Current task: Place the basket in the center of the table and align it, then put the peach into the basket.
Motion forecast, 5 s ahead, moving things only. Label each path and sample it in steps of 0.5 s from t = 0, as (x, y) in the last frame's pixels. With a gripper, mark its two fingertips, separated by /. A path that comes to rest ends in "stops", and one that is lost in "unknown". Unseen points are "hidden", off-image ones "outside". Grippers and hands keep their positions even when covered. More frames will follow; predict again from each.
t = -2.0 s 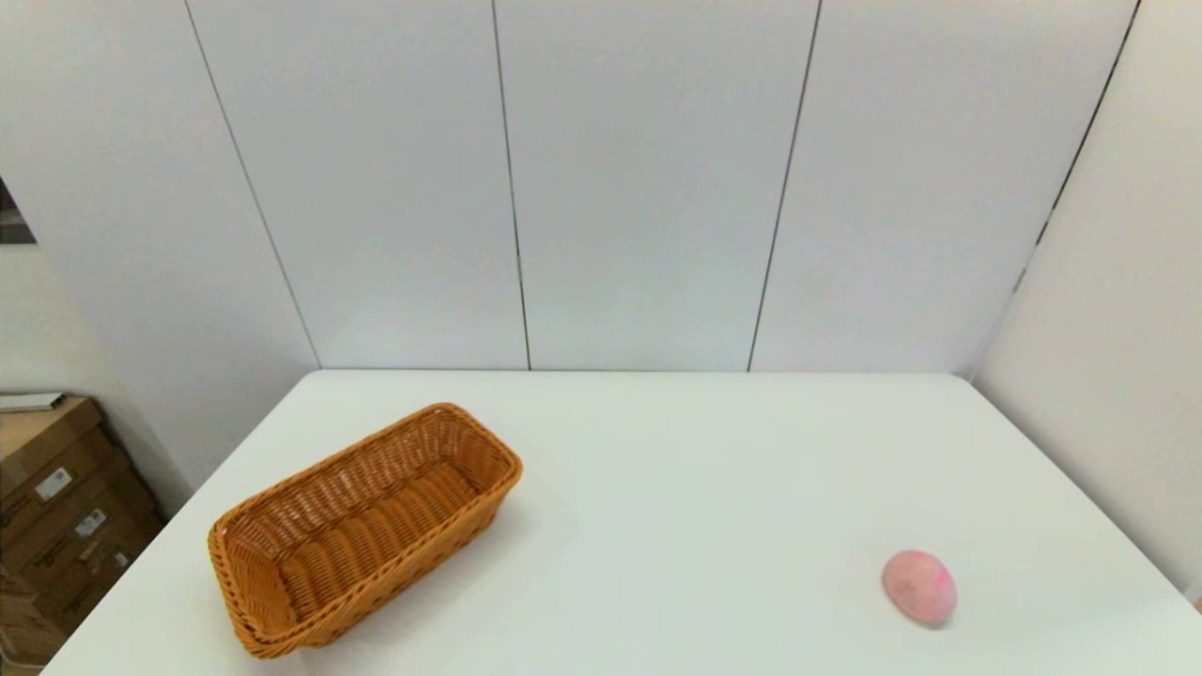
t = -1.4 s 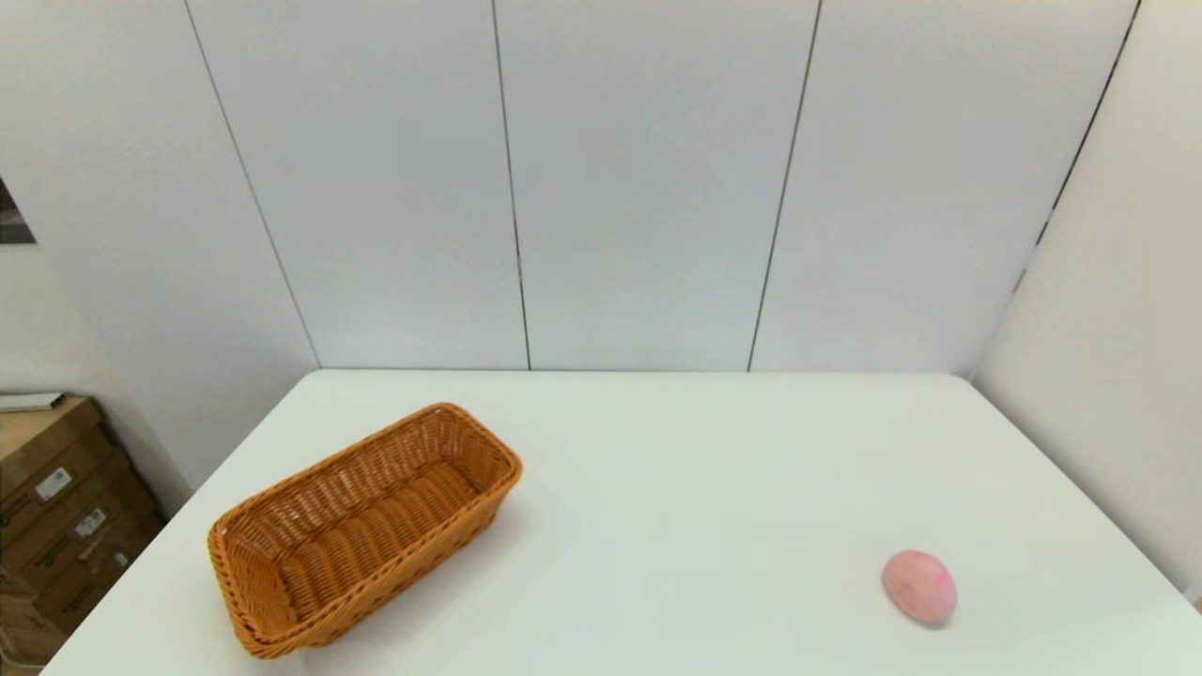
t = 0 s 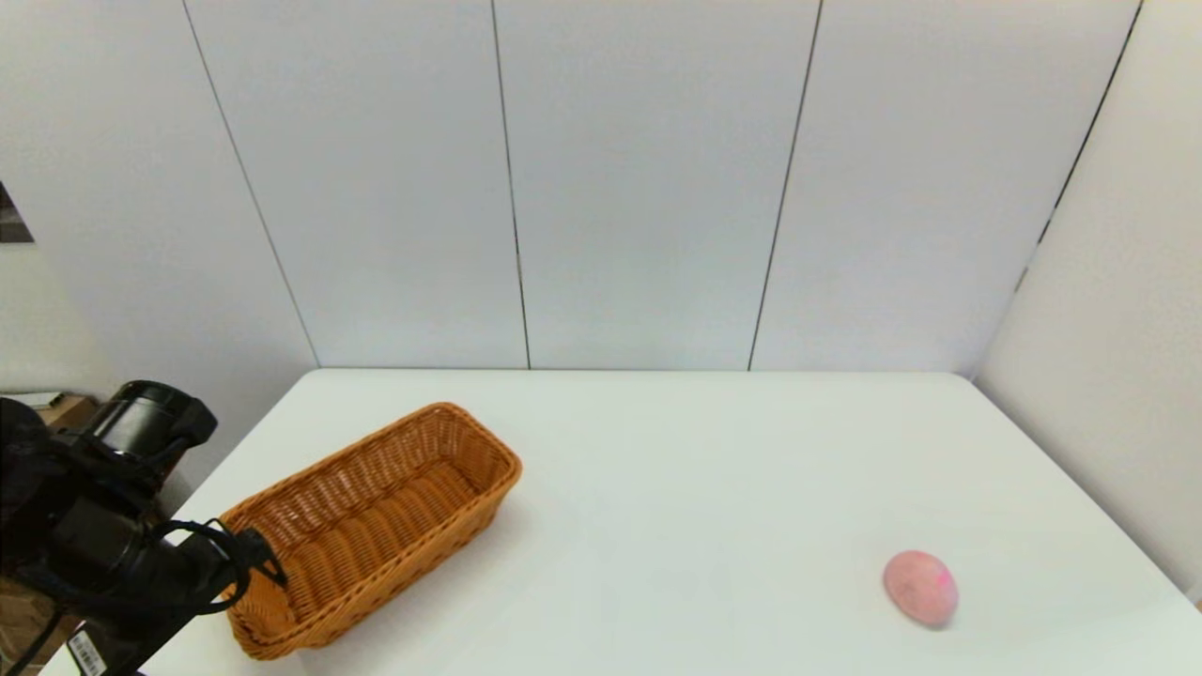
brown wicker basket: (364, 531) (364, 531) (364, 531) (372, 495) (428, 443) (583, 459) (654, 561) (643, 594) (628, 576) (631, 575) (637, 573)
robot's left gripper: outside/(269, 586) (191, 669)/(278, 570) (220, 639)/(265, 589) (249, 590)/(259, 578) (314, 506)/(323, 496) (444, 485)/(453, 478) (511, 557)/(521, 553) (511, 583)/(522, 581) (501, 572)/(511, 569) (506, 568)/(516, 565) (514, 559)/(523, 557)

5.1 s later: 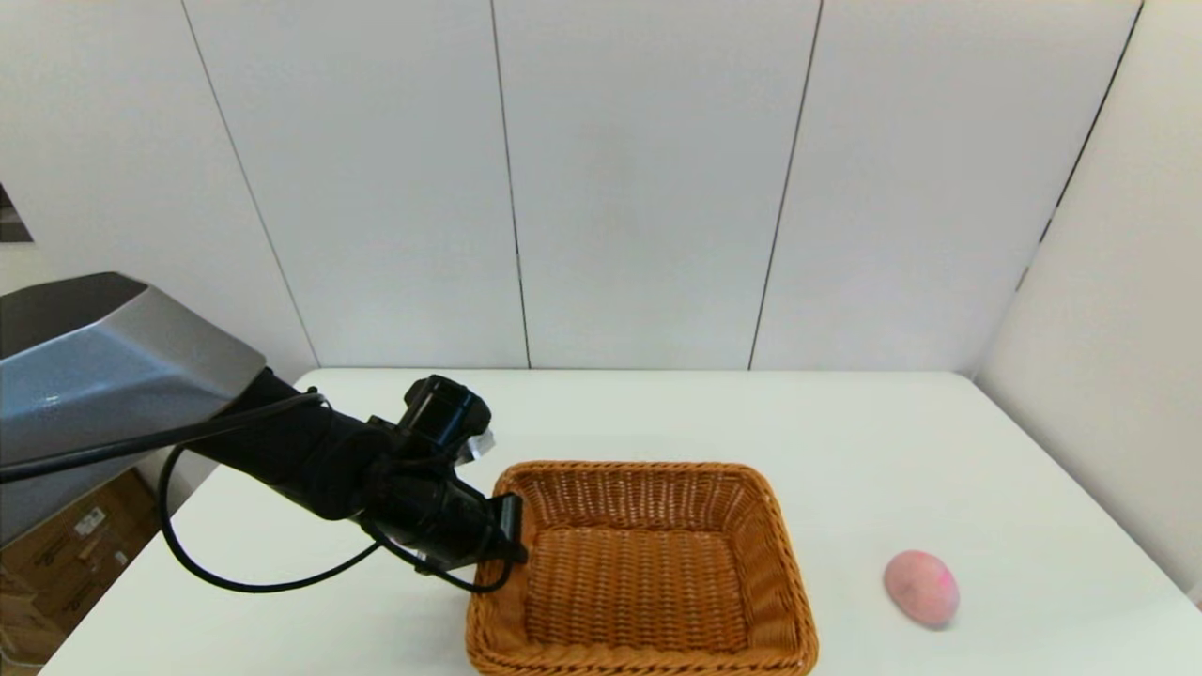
robot's left gripper: (515, 559)/(524, 556) (516, 561)/(525, 559) (513, 561)/(532, 556) (492, 566)/(546, 553) (458, 493)/(527, 470) (309, 414)/(389, 377) (3, 506)/(91, 498) outside outside stops
robot's right gripper: outside outside outside outside outside outside outside outside outside outside (986, 625)/(1091, 611)

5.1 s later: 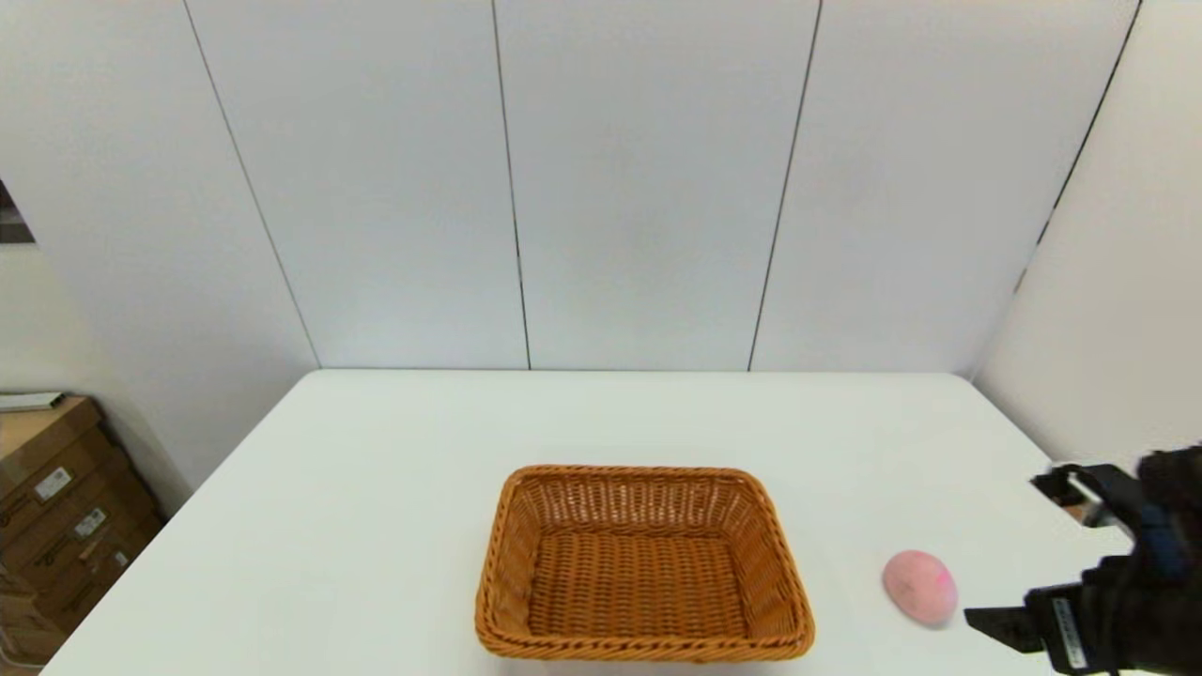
pink peach: (920, 588) (920, 588) (930, 581) (934, 570) (856, 511) (736, 544) (697, 550) (686, 548) stops
robot's right gripper: (962, 620)/(1063, 606) (856, 582)/(937, 570) (883, 572)/(921, 567) (920, 554)/(924, 553) (824, 479)/(828, 478) (713, 529)/(720, 525) (702, 498)/(755, 480) (851, 380)/(939, 375) (1096, 448)/outside (1128, 521)/outside outside

